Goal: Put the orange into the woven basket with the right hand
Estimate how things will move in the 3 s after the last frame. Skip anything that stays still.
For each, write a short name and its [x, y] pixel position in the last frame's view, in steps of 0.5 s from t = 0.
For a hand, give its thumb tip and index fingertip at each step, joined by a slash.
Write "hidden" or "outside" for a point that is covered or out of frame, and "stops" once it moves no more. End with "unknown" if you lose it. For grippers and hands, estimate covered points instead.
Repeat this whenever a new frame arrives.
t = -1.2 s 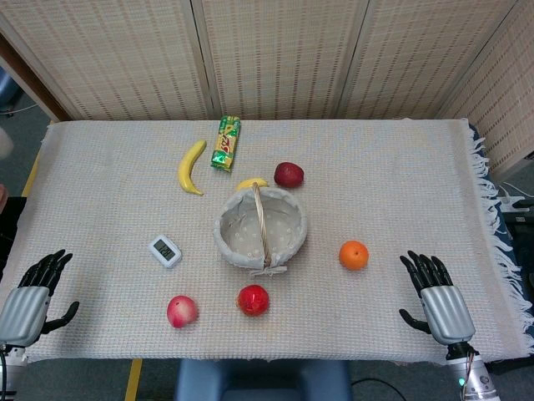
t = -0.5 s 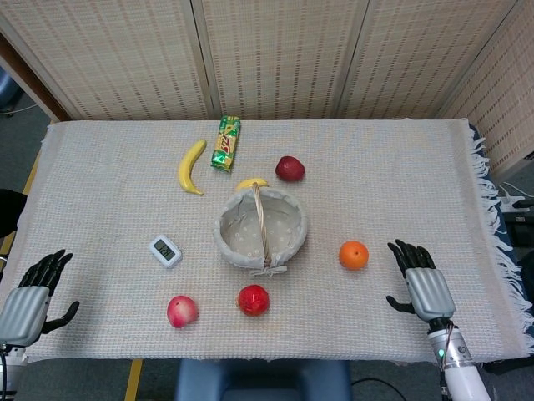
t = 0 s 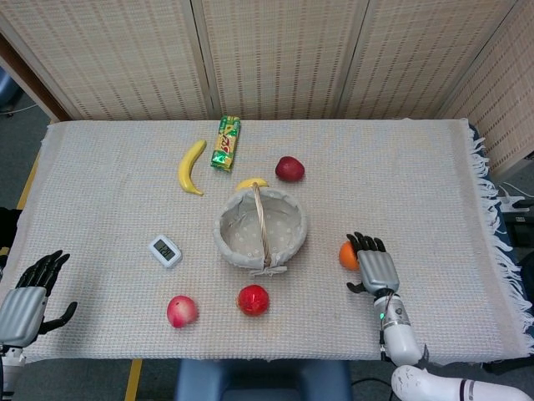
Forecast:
orange: [354, 255] [352, 254] [331, 238] [294, 222] [281, 233] stops
right robot hand: [348, 285]/[348, 236] [339, 269]/[341, 233] [318, 246]/[321, 226] [282, 230]/[284, 210] [275, 237]/[277, 219] [310, 247]/[313, 235] [352, 267]/[356, 257]

